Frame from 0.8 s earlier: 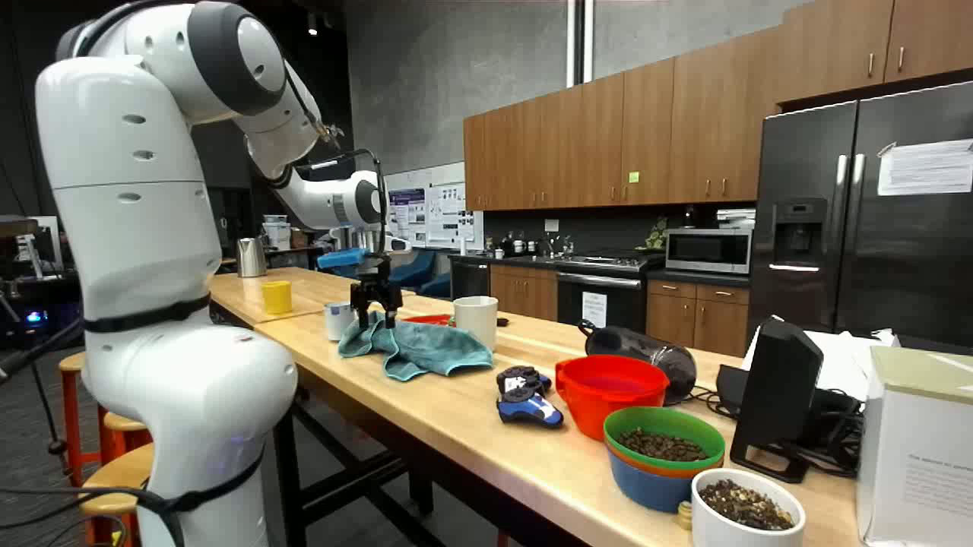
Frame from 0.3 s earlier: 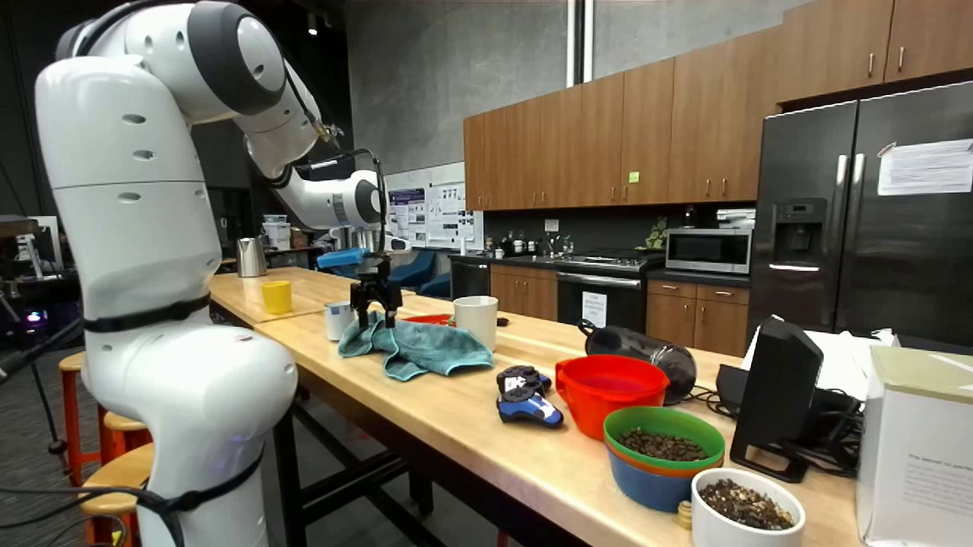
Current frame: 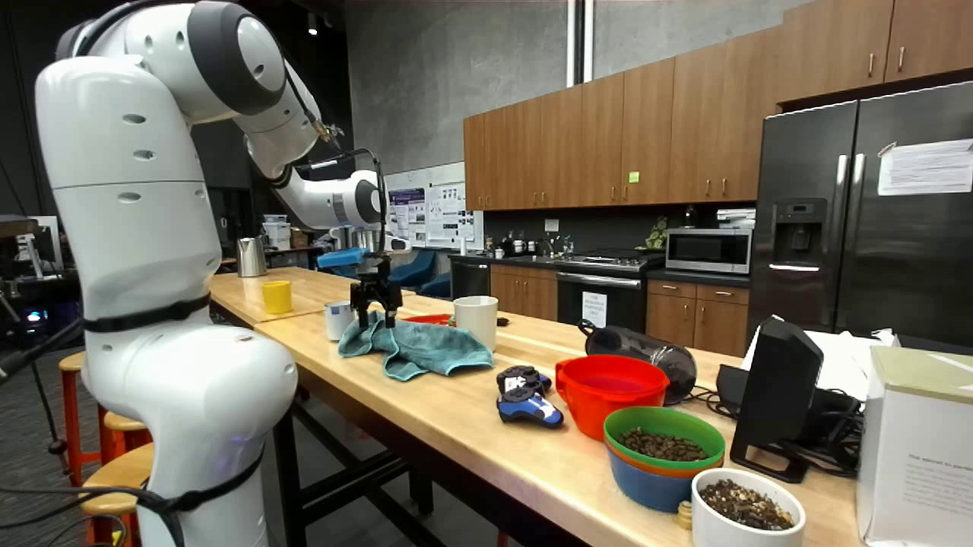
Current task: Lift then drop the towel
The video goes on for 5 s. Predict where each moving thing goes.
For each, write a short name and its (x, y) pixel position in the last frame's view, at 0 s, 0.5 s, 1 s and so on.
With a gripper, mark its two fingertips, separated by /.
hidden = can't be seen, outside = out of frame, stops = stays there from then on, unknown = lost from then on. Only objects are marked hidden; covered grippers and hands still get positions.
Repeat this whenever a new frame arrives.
gripper: (389, 328)/(365, 328) (389, 329)/(365, 328) (389, 330)/(364, 330) (396, 341)/(371, 344) (387, 346)/(375, 347) (384, 347)/(381, 348) (389, 347)/(386, 347) (390, 347)/(387, 347) (390, 340)/(388, 340) (410, 332)/(407, 332) (422, 322)/(419, 322)

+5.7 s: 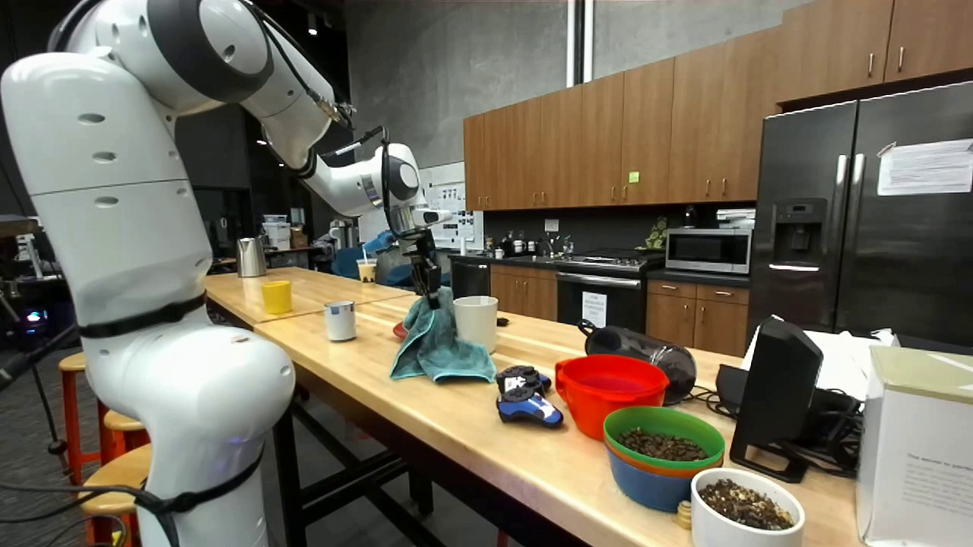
teal towel: (439, 342) (441, 341) (436, 348) (433, 349) (411, 352) (400, 354) stops
gripper: (435, 309)/(433, 309) (441, 310)/(440, 309) (417, 332)/(416, 332) (408, 340)/(406, 340) (386, 345)/(383, 344) (374, 347)/(371, 346) (377, 348)/(364, 344) (381, 345)/(359, 339) (381, 345)/(359, 339) (385, 340)/(363, 334) (386, 333)/(365, 327)

